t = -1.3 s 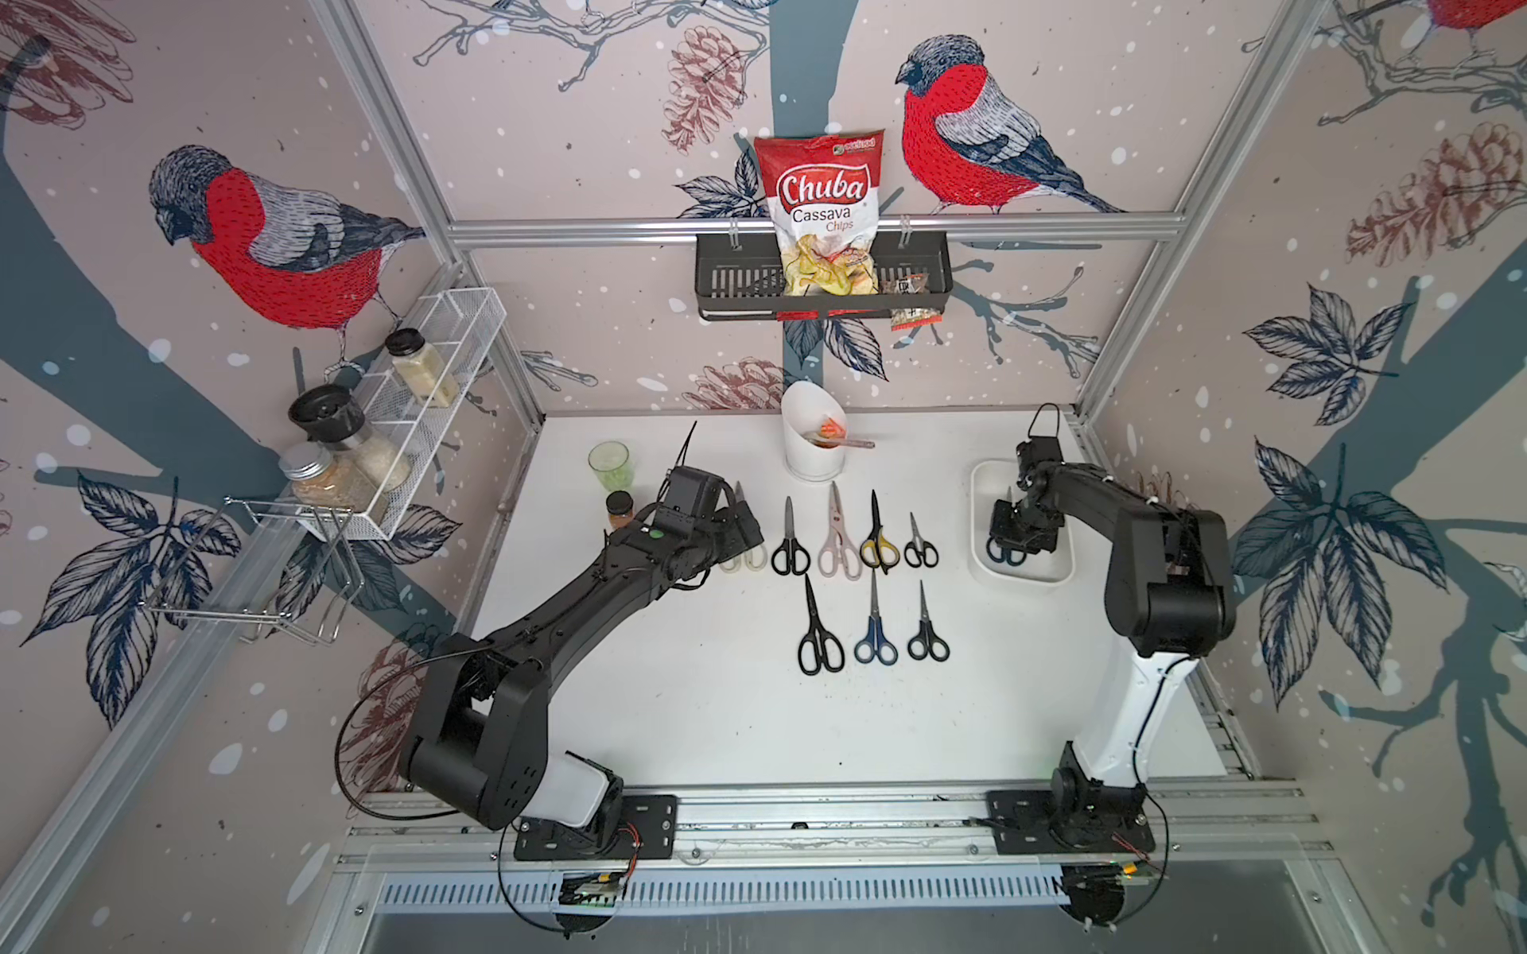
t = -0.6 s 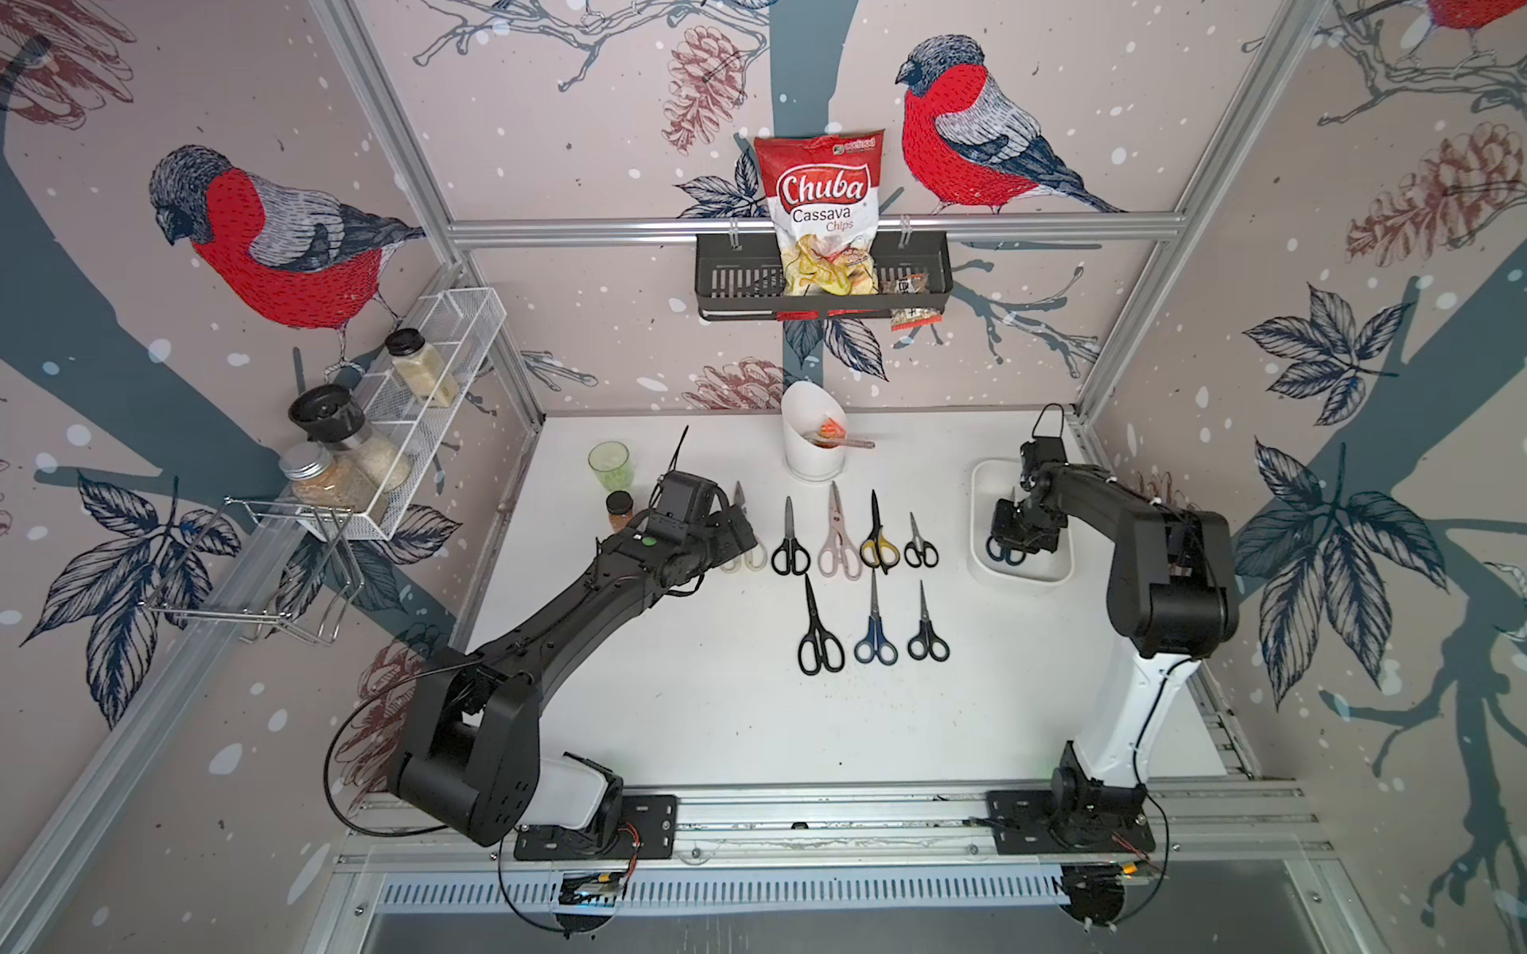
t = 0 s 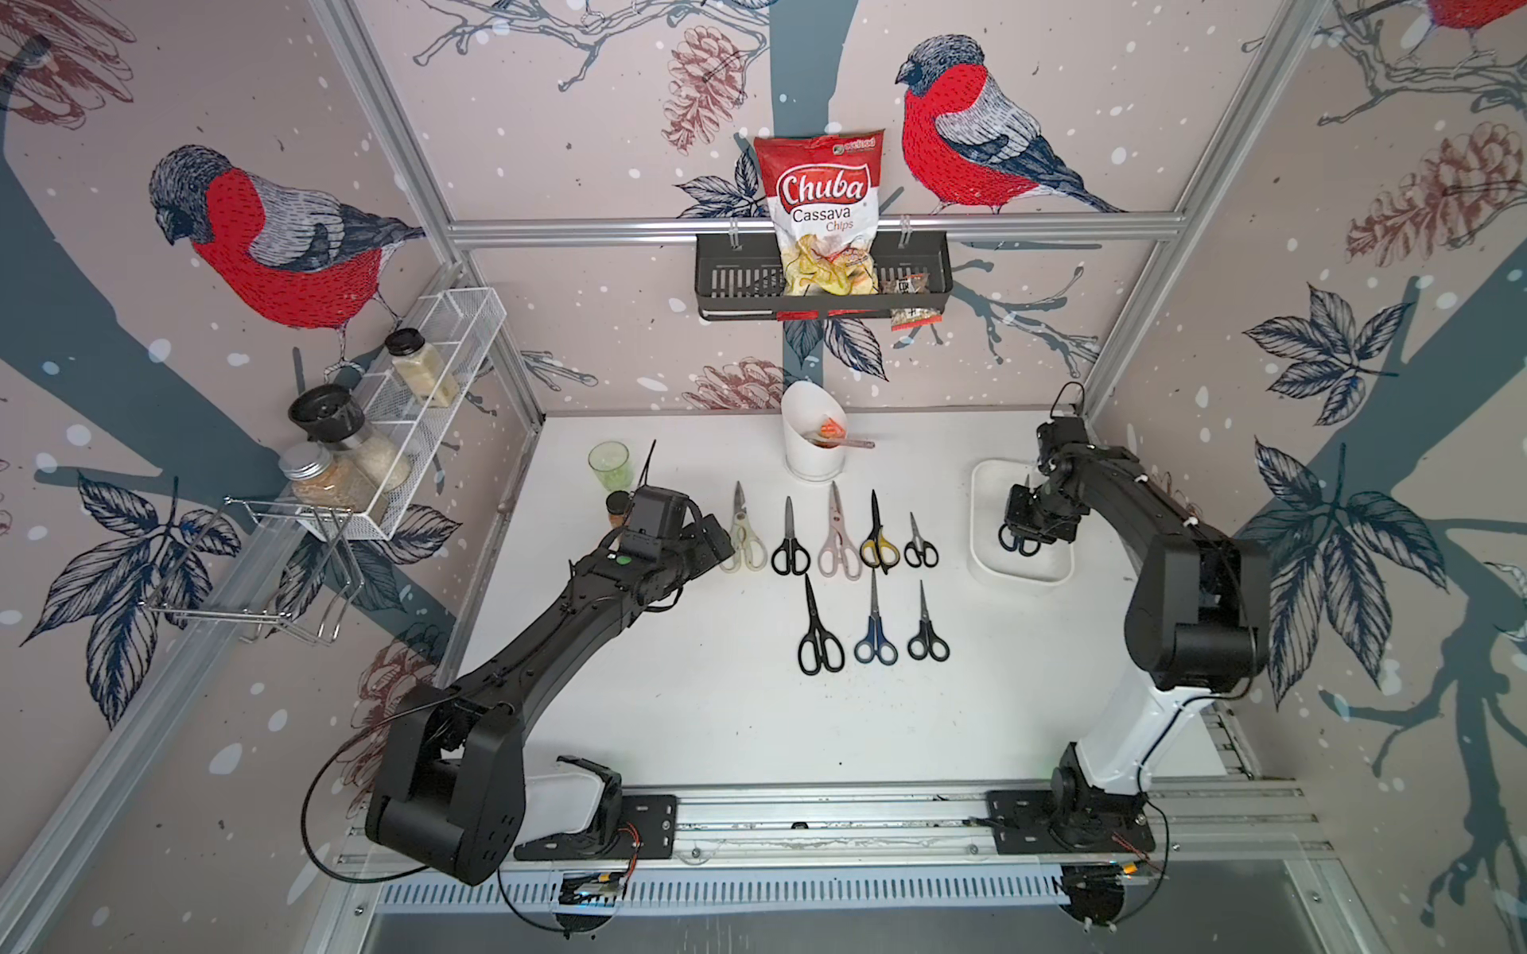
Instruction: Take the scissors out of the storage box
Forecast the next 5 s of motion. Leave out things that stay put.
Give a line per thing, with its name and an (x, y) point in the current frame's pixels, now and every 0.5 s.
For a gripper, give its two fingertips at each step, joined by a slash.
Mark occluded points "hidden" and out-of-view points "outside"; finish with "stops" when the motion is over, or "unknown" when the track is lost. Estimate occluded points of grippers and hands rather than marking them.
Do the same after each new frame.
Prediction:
dark blue-handled scissors: (1019, 518) (913, 548) (794, 606) (749, 637) stops
robot's left gripper: (681, 567)/(726, 537) (652, 581)/(695, 547) (641, 597)/(685, 565) (629, 613)/(675, 582) (622, 612)/(669, 581) (626, 618)/(673, 588) (616, 605)/(665, 578) (599, 557)/(654, 546) (604, 540)/(661, 532) (620, 522)/(676, 522) (583, 545)/(640, 536)
robot's right gripper: (1013, 532)/(1023, 535) (921, 548)/(931, 550) (779, 631)/(790, 631) (738, 660)/(749, 660) (742, 663)/(752, 663) (743, 626)/(764, 627) (856, 549)/(878, 550) (1021, 542)/(1042, 548) (1029, 538)/(1063, 545) (1014, 527)/(1073, 539) (1014, 527)/(1073, 539)

